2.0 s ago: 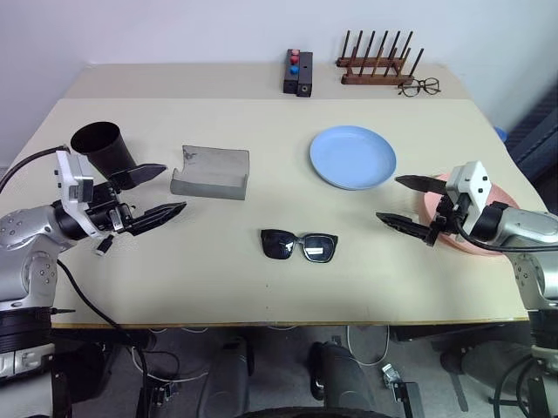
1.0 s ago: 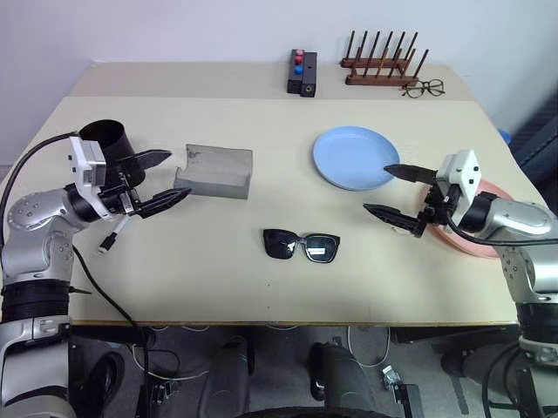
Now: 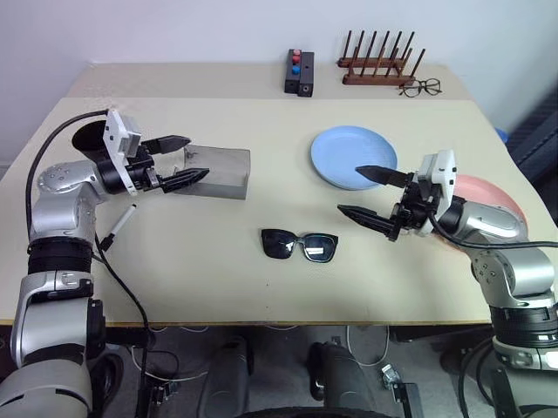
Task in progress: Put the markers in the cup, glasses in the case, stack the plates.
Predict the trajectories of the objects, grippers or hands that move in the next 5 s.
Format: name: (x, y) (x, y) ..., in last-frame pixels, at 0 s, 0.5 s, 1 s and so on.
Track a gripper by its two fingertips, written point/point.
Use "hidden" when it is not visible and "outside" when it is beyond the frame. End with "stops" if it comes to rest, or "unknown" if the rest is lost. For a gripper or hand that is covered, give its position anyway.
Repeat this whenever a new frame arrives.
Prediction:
black marker with red cap: hidden (51, 233) (51, 233) (51, 233) (51, 221) (39, 166) (28, 111) (58, 61) (69, 77) hidden hidden
left gripper: (191, 140)/(210, 171) (86, 190)/(121, 203) (51, 213)/(86, 219) (55, 222)/(77, 225) (58, 216)/(71, 218) (42, 162)/(53, 165) (27, 109)/(35, 112) (53, 58)/(62, 58) (64, 74)/(73, 75) (68, 88)/(85, 89) (64, 87)/(95, 90)
right gripper: (355, 169)/(337, 206) (355, 165)/(340, 205) (348, 165)/(335, 208) (345, 168)/(333, 216) (347, 166)/(333, 217) (344, 162)/(330, 212) (342, 158)/(328, 208) (346, 159)/(330, 207) (355, 162)/(338, 210) (358, 164)/(340, 211) (360, 165)/(343, 212)

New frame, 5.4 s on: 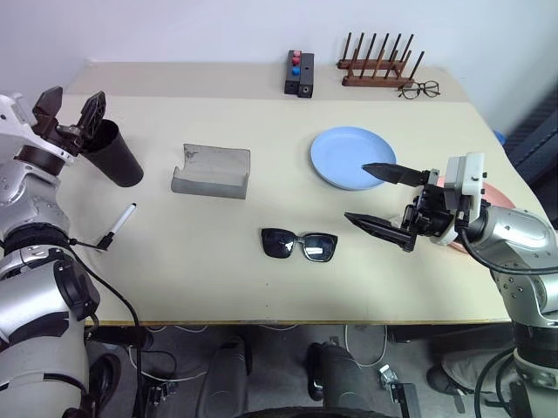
white marker with black cap: (115, 228) (112, 231) (111, 232) (109, 232) (107, 232) (95, 187) (81, 131) (67, 76) hidden hidden hidden
left gripper: (60, 86)/(103, 91) (93, 146)/(124, 156) (127, 212)/(155, 223) (116, 220)/(139, 228) (110, 225)/(120, 228) (96, 182)/(103, 183) (79, 126)/(87, 127) (63, 71)/(71, 71) (63, 89)/(83, 88) (59, 98)/(93, 96) (73, 108)/(110, 109)

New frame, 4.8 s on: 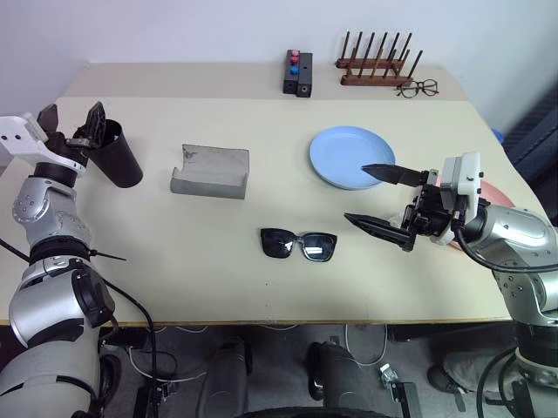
gray glasses case: (211, 172) (211, 172) (211, 172) (208, 172) (204, 183) (206, 221) (209, 247) (212, 252) (215, 253) stops
pink plate: (472, 212) (472, 212) (472, 212) (472, 212) (471, 212) (468, 211) (469, 211) (472, 212) (477, 215) (484, 218) (484, 218)
left gripper: (56, 104)/(99, 101) (119, 124)/(149, 132) (195, 151)/(213, 171) (214, 173)/(226, 192) (212, 194)/(219, 203) (207, 234)/(214, 245) (208, 263)/(214, 276) (216, 266)/(218, 289) (244, 228)/(239, 265) (291, 196)/(284, 230) (313, 222)/(302, 248)
right gripper: (361, 167)/(344, 214) (362, 170)/(344, 217) (362, 174)/(345, 220) (367, 176)/(349, 222) (372, 178)/(352, 225) (376, 184)/(362, 233) (381, 182)/(368, 233) (381, 174)/(366, 224) (375, 171)/(360, 222) (377, 173)/(360, 222) (386, 177)/(365, 224)

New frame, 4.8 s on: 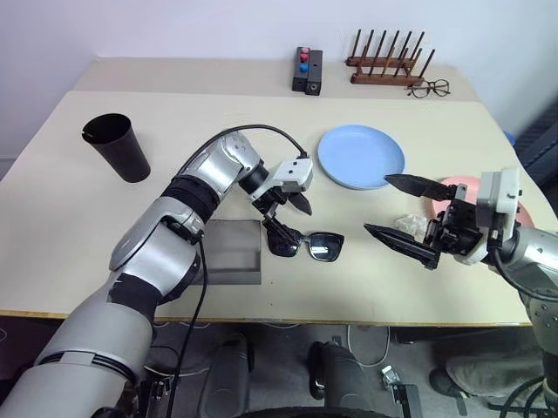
black sunglasses: (306, 244) (305, 246) (308, 230) (310, 194) (263, 172) (214, 226) (213, 256) (220, 260) stops
left gripper: (311, 214)/(299, 244) (316, 233)/(306, 255) (312, 222)/(311, 232) (310, 186)/(313, 195) (265, 164)/(269, 172) (217, 215)/(220, 224) (216, 247)/(218, 256) (221, 254)/(223, 263) (223, 258)/(221, 272) (233, 248)/(221, 275) (233, 213)/(224, 240)

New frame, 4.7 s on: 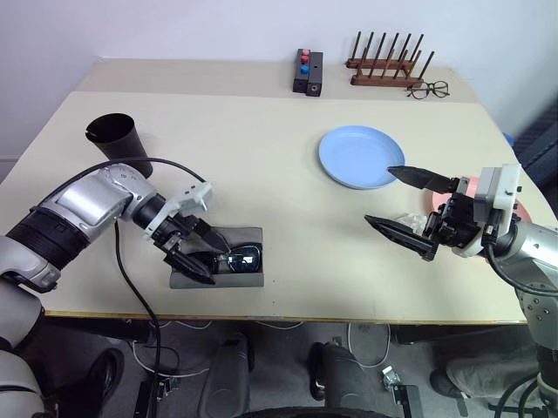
gray glasses case: (218, 257) (219, 256) (220, 257) (219, 262) (217, 267) (216, 270) (215, 270) (215, 270) (215, 270) (213, 271) (207, 273)
pink plate: (484, 218) (484, 218) (484, 218) (484, 218) (484, 218) (481, 216) (480, 216) (480, 216) (480, 216) (478, 212) (455, 173)
crumpled white tissue: (412, 225) (412, 225) (412, 225) (412, 225) (412, 225) (410, 223) (410, 223) (410, 223) (410, 223) (408, 222) (398, 217)
left gripper: (230, 252)/(215, 283) (235, 188)/(230, 211) (232, 199)/(233, 211) (229, 236)/(231, 243) (233, 235)/(235, 242) (245, 156)/(245, 166) (257, 136)/(257, 161) (263, 144)/(262, 177) (261, 146)/(259, 177) stops
right gripper: (387, 169)/(364, 216) (386, 166)/(363, 213) (385, 164)/(362, 211) (385, 163)/(362, 210) (385, 165)/(362, 211) (393, 166)/(368, 207) (408, 182)/(381, 212) (413, 205)/(388, 230) (450, 211)/(420, 232) (458, 220)/(444, 232) (433, 189)/(425, 197)

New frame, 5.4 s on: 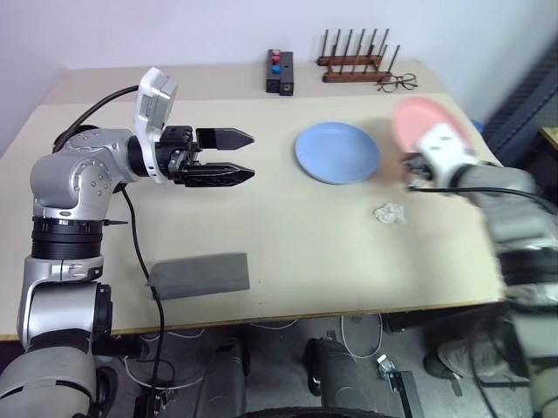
pink plate: (432, 134) (364, 131) (361, 141) (358, 145) (354, 149) (354, 149) (357, 150) (357, 150) (356, 150) (353, 149) (350, 148)
crumpled white tissue: (390, 213) (398, 218) (398, 218) (398, 218) (398, 218) (401, 219) (404, 220) (404, 220) (396, 192) (373, 154) (351, 163)
left gripper: (255, 140)/(255, 173) (255, 143)/(256, 176) (255, 139)/(256, 173) (256, 140)/(257, 174) (255, 140)/(256, 174) (256, 143)/(257, 178) (258, 149)/(257, 186) (255, 166)/(251, 206) (256, 160)/(254, 198) (253, 136)/(257, 174) (244, 125)/(253, 165)
right gripper: (408, 157)/(402, 162) (350, 153)/(344, 160) (352, 162)/(348, 168) (374, 153)/(360, 169) (401, 141)/(373, 170) (416, 169)/(387, 190) (421, 190)/(392, 204) (412, 208)/(391, 218) (402, 184)/(396, 188) (384, 144)/(376, 150) (367, 151)/(353, 158)

